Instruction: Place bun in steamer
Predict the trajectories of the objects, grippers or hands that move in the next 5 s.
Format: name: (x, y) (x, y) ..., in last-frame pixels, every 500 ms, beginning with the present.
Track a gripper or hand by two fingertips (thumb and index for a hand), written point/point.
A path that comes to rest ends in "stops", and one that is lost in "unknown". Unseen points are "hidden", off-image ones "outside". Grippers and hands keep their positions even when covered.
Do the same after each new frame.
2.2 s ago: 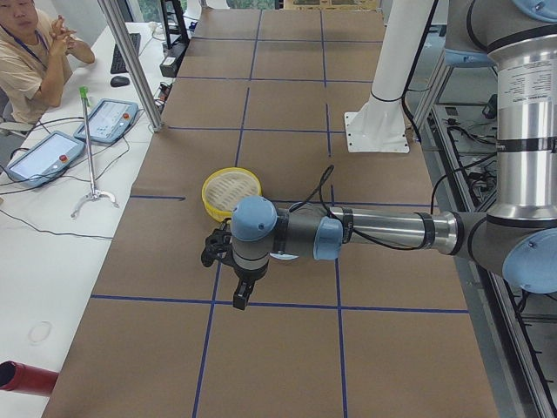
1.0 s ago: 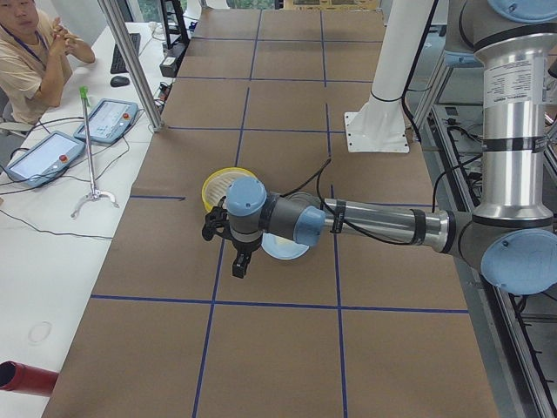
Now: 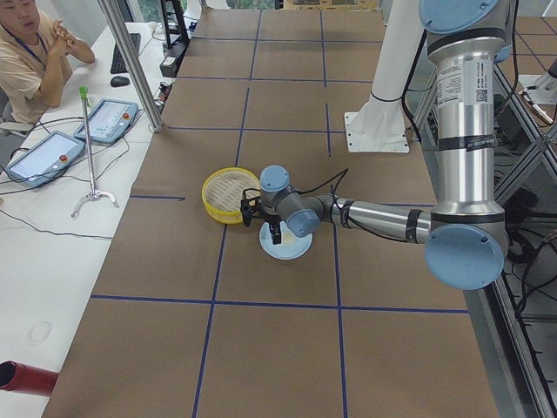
small white bun: (282, 239) (282, 239) (282, 239) (282, 236) (281, 232) (281, 228) (265, 201) (252, 185) (244, 188) (236, 191) (232, 192)
black robot gripper: (277, 244)/(278, 235) (282, 246)/(281, 236) (287, 248)/(285, 237) (289, 246)/(286, 235) (289, 241)/(286, 231) (289, 235)/(286, 227) (273, 209)/(272, 201) (260, 192)/(259, 185) (251, 195)/(251, 187) (241, 197)/(242, 189) (233, 201)/(235, 192)
human hand on the left: (57, 24)/(68, 32) (57, 24)/(69, 33) (57, 24)/(71, 34) (57, 25)/(71, 33) (58, 26)/(71, 32) (58, 27)/(71, 30) (55, 23)/(67, 25) (53, 21)/(64, 21) stops
human hand on the right: (54, 26)/(57, 18) (54, 26)/(56, 18) (53, 26)/(55, 18) (53, 26)/(53, 20) (54, 26)/(50, 23) (54, 26)/(48, 26) (54, 25)/(49, 21) stops

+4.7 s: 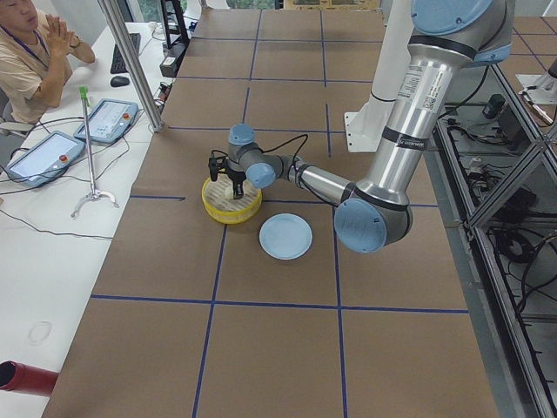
black robot gripper: (238, 199)/(238, 190) (230, 202)/(232, 194) (223, 206)/(225, 198) (215, 210)/(219, 203) (227, 257)/(231, 250) (240, 295)/(243, 288) (252, 307)/(254, 300) (255, 310)/(258, 303) (254, 306)/(256, 299) stops
human hand on the left: (50, 19)/(58, 18) (50, 22)/(60, 23) (50, 25)/(62, 27) (50, 28)/(63, 31) (50, 28)/(64, 31) (50, 28)/(63, 31) (50, 28)/(63, 31) (49, 28)/(61, 31) stops
human hand on the right: (53, 24)/(48, 16) (52, 25)/(46, 21) (51, 26)/(45, 26) (51, 27)/(44, 31) stops

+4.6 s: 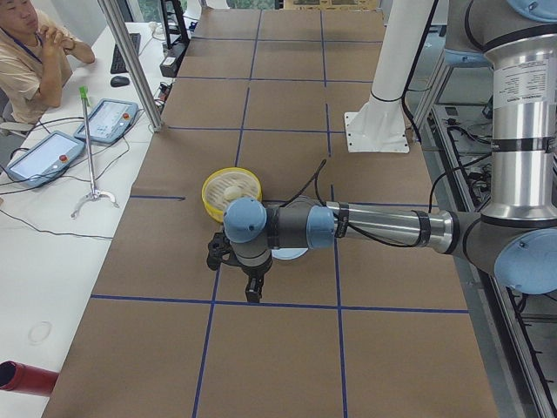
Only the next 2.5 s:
black robot gripper: (252, 302)/(255, 295) (254, 306)/(256, 299) (255, 309)/(258, 302) (257, 312)/(259, 305) (258, 313)/(261, 306) (257, 317)/(260, 310)
human hand on the left: (46, 29)/(57, 31) (48, 27)/(59, 29) (49, 25)/(60, 27) (50, 24)/(62, 25) (51, 30)/(64, 30) (57, 62)/(65, 67)
human hand on the right: (47, 28)/(39, 31) (48, 27)/(41, 29) (49, 26)/(42, 27) (50, 24)/(43, 24) (53, 28)/(47, 33) (51, 40)/(52, 50)

